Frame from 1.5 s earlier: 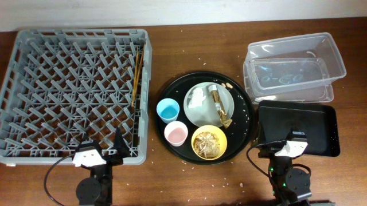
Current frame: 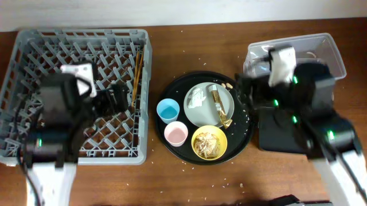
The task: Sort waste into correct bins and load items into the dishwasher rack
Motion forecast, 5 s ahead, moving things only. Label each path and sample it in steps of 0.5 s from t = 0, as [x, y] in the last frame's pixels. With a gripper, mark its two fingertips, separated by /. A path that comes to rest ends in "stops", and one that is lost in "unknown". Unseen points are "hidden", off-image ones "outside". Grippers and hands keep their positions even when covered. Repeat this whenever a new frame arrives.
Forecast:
gold wrapper: [220, 106] [244, 89] [267, 72] [280, 68] [286, 73] [288, 74] stops
crumpled white napkin: [196, 98] [196, 98] [196, 98] [196, 98] [203, 95] [235, 79] [267, 62] stops
yellow bowl: [209, 142] [209, 142] [209, 142] [209, 142] [209, 142] [209, 142] [209, 142] [210, 144] [225, 142] [258, 116] [278, 104]
food scraps: [207, 145] [207, 145] [207, 145] [207, 145] [207, 145] [207, 145] [207, 145] hidden [224, 144] [258, 123] [277, 127]
robot's left gripper: [92, 93]/[125, 89] [106, 90]/[135, 84] stops
robot's right gripper: [238, 77]/[270, 70] [211, 103]/[227, 103] [259, 62]/[259, 62] [216, 76]/[232, 80] [206, 101]/[206, 101] [275, 53]/[287, 63] [217, 136]/[232, 134] [200, 162]/[209, 152] [208, 159]/[209, 159] [253, 108]/[253, 109] [276, 101]/[276, 101]

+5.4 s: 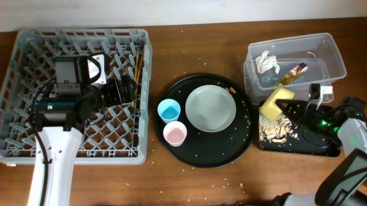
yellow bowl: [277, 104] [255, 120] [223, 145] stops
blue cup: [169, 111] [169, 111] [169, 112] [169, 112] [171, 113] [181, 104] [190, 86] [189, 79] [188, 77] [146, 85] [94, 110]
robot's left gripper: [106, 89]/[135, 84] [106, 89]/[135, 84] [106, 89]/[135, 84] [106, 89]/[135, 84] [116, 93]/[143, 88] [126, 85]/[150, 79] [178, 82]/[177, 87] [189, 86]/[190, 91] [184, 79]/[185, 85] [107, 99]/[119, 88] [45, 131]/[58, 114]
robot's right gripper: [275, 102]/[275, 102] [243, 118]/[243, 118] [203, 144]/[215, 140] [183, 119]/[199, 114] [176, 110]/[183, 108] [198, 77]/[199, 77] [200, 80]/[200, 80] [199, 73]/[199, 72] [197, 73]/[197, 73] [219, 77]/[231, 81] [207, 95]/[229, 95]

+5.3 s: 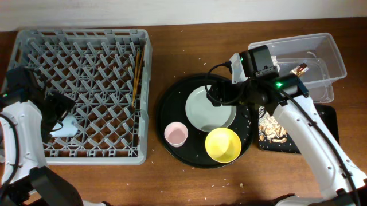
pink cup: [176, 134] [175, 133] [177, 107] [179, 87] [179, 81] [82, 98] [80, 108] stops
robot's left gripper: [51, 134]/[69, 108] [97, 103]/[122, 90] [132, 82]/[148, 72] [175, 85]/[174, 81] [176, 86]/[176, 84] [81, 105]/[96, 92] [70, 114]/[87, 98] [85, 95]/[114, 83] [115, 98]/[147, 98] stops
robot's right gripper: [208, 96]/[229, 96] [177, 131]/[188, 127] [194, 88]/[194, 88] [189, 80]/[189, 80] [187, 76]/[189, 72] [201, 82]/[215, 79] [186, 100]/[205, 91] [195, 97]/[219, 92] [203, 105]/[230, 102] [204, 105]/[232, 102] [205, 111]/[232, 107]

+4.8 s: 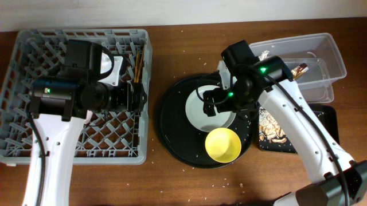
yellow bowl: [223, 145] [223, 145] [223, 145] [223, 145] [223, 145] [223, 145] [223, 145] [212, 138] [155, 102] [86, 70] [94, 67]
robot's left gripper: [115, 98]/[147, 98] [115, 98]/[147, 98] [115, 98]/[147, 98] [115, 99]/[147, 98] [115, 99]/[147, 98] [115, 99]/[147, 98] [140, 83]/[169, 85] [204, 128]/[214, 133] [207, 138]/[207, 138] [55, 75]/[55, 75] [85, 76]/[85, 76]
robot's right gripper: [205, 111]/[232, 107] [205, 111]/[232, 107] [234, 99]/[267, 87] [265, 121]/[300, 117] [254, 130]/[285, 127] [254, 125]/[285, 122] stops

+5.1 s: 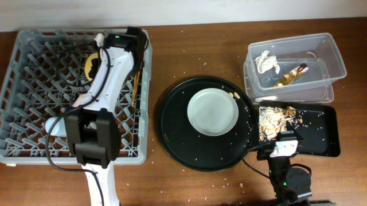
yellow bowl: [100, 68] [118, 91] stops
grey plate: [213, 112] [213, 112] [168, 90] [123, 68] [64, 65] [76, 63] [85, 65] hidden [85, 65] stops
robot's left gripper: [90, 76]/[90, 76] [114, 97]/[133, 98] [181, 117]/[195, 119] [154, 90]/[154, 90] [35, 70]/[35, 70] [51, 61]/[51, 61] [65, 72]/[101, 66] [79, 57]/[121, 52] [95, 120]/[127, 117] [100, 132]/[129, 130] [100, 132]/[129, 130]

